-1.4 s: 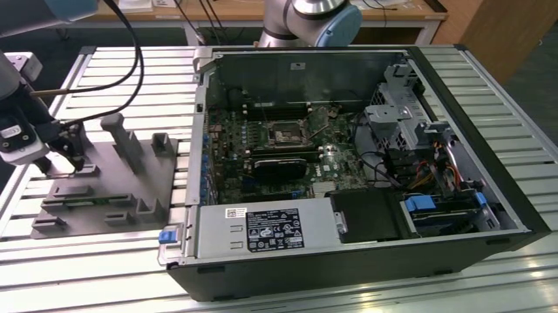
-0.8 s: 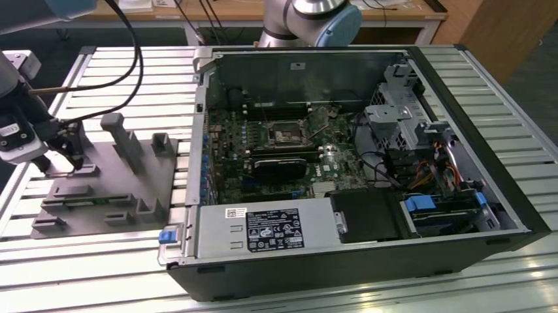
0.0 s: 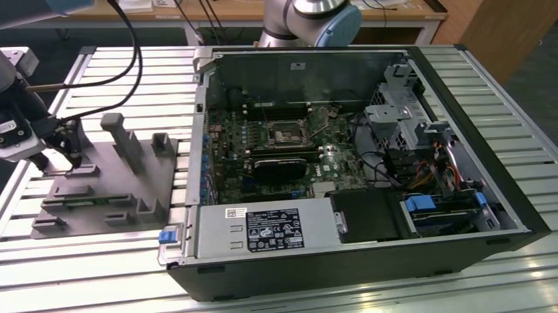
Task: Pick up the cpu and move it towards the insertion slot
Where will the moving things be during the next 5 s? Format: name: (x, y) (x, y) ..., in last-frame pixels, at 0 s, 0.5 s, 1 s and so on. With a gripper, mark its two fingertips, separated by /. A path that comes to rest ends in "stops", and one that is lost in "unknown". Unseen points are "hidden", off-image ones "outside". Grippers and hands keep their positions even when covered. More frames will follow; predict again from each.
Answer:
square silver CPU: (57, 161) (56, 160) (55, 159) (54, 158) (52, 156) (50, 155) (48, 152) (46, 150) (43, 147) (41, 144) (38, 141)
gripper: (78, 171)/(50, 173) (77, 169)/(49, 172) (77, 169)/(48, 171) (76, 167)/(47, 170) (74, 166)/(45, 168) (72, 164)/(43, 166) (71, 162)/(42, 164) (69, 160)/(39, 162) (66, 157)/(36, 159) (63, 154)/(33, 156) (60, 150)/(29, 153)

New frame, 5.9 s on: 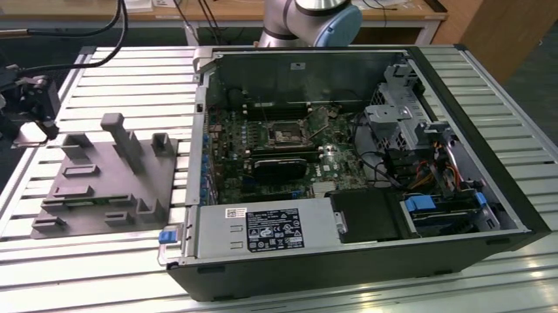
square silver CPU: (31, 134) (26, 130) (22, 125) (17, 121) (11, 113) (6, 106) (2, 99) (0, 94) hidden hidden hidden
gripper: (54, 143)/(22, 145) (50, 139)/(17, 141) (47, 135)/(13, 137) (43, 131)/(9, 133) (37, 124)/(2, 126) (31, 117)/outside (25, 111)/outside (19, 104)/outside (12, 95)/outside (7, 89)/outside (13, 88)/outside

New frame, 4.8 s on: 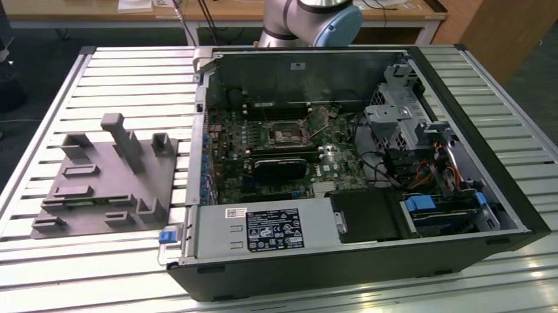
square silver CPU: hidden hidden (7, 74) (19, 73) (34, 73) (51, 72) (68, 72) (84, 72) (101, 71) (118, 71) (134, 70)
gripper: (10, 88)/outside (21, 88)/outside (33, 87)/outside (47, 87)/(8, 89) (64, 86)/(25, 88) (80, 86)/(41, 88) (95, 85)/(57, 87) (113, 85)/(76, 87) (130, 85)/(93, 86) (144, 84)/(108, 86) (159, 84)/(124, 86)

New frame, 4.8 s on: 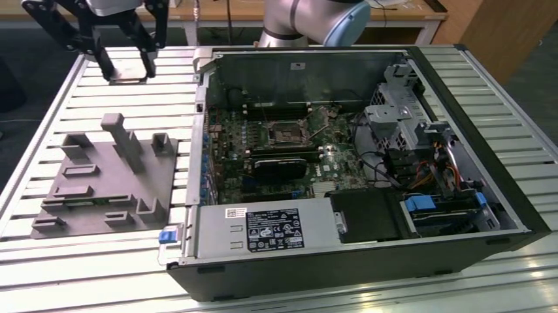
square silver CPU: (128, 70) (144, 70) (160, 70) (176, 70) (192, 68) (208, 66) (223, 64) (233, 63) (242, 62) (251, 60) (262, 59)
gripper: (153, 84)/(118, 86) (167, 84)/(132, 86) (183, 84)/(148, 85) (199, 83)/(164, 85) (213, 82)/(180, 84) (227, 80)/(195, 81) (241, 78)/(209, 79) (252, 76)/(221, 77) (260, 74)/(229, 75) (270, 73)/(240, 74) (277, 72)/(247, 73)

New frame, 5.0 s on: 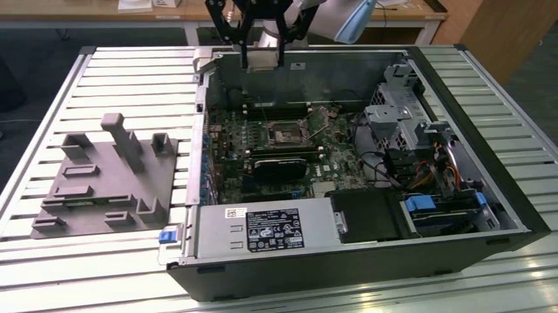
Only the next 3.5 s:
square silver CPU: (262, 59) (267, 57) (272, 56) (276, 55) (280, 54) (285, 54) (290, 53) (295, 53)
gripper: (277, 72)/(247, 73) (282, 70)/(253, 72) (285, 68)/(256, 69) (289, 66)/(261, 67) (293, 66)/(264, 67) (298, 66)/(270, 67) (303, 65)/(275, 66) (307, 65)/(279, 66)

